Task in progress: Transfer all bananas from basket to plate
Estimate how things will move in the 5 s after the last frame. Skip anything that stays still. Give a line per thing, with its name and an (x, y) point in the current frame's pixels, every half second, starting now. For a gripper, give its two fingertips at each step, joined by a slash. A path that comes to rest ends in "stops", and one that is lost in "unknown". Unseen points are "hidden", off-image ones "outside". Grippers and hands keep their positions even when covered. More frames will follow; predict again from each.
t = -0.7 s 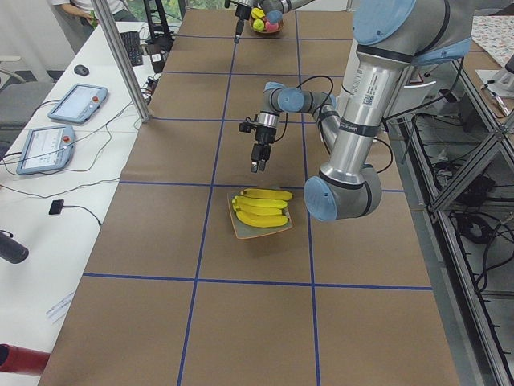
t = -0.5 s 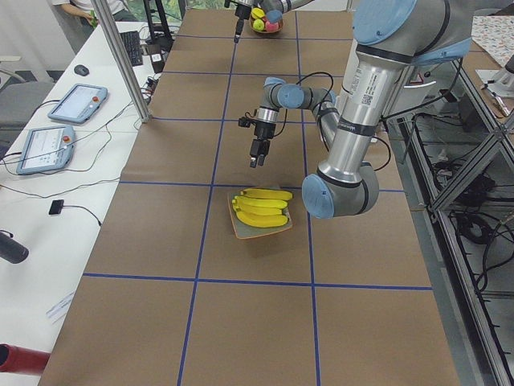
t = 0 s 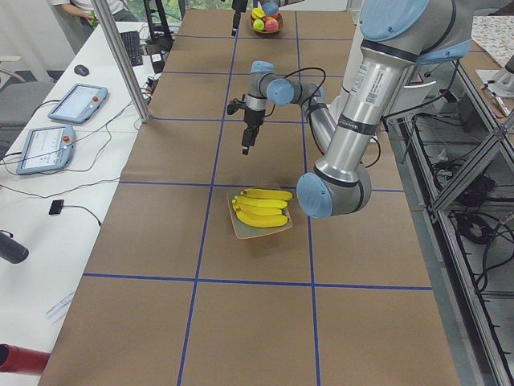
robot's left gripper: (245, 154)/(251, 146) (228, 149)/(235, 135) (211, 168)/(221, 151) (204, 198)/(212, 177) (222, 210)/(228, 186) (235, 214)/(241, 190) (235, 211)/(241, 187) (233, 212)/(239, 188) (229, 212)/(235, 188) (229, 214)/(235, 190) (232, 223)/(237, 199)
robot's right gripper: (233, 34)/(233, 31) (234, 24)/(233, 18) (240, 14)/(238, 7) (247, 11)/(244, 4) (250, 11)/(248, 4) (253, 11)/(252, 5) stops

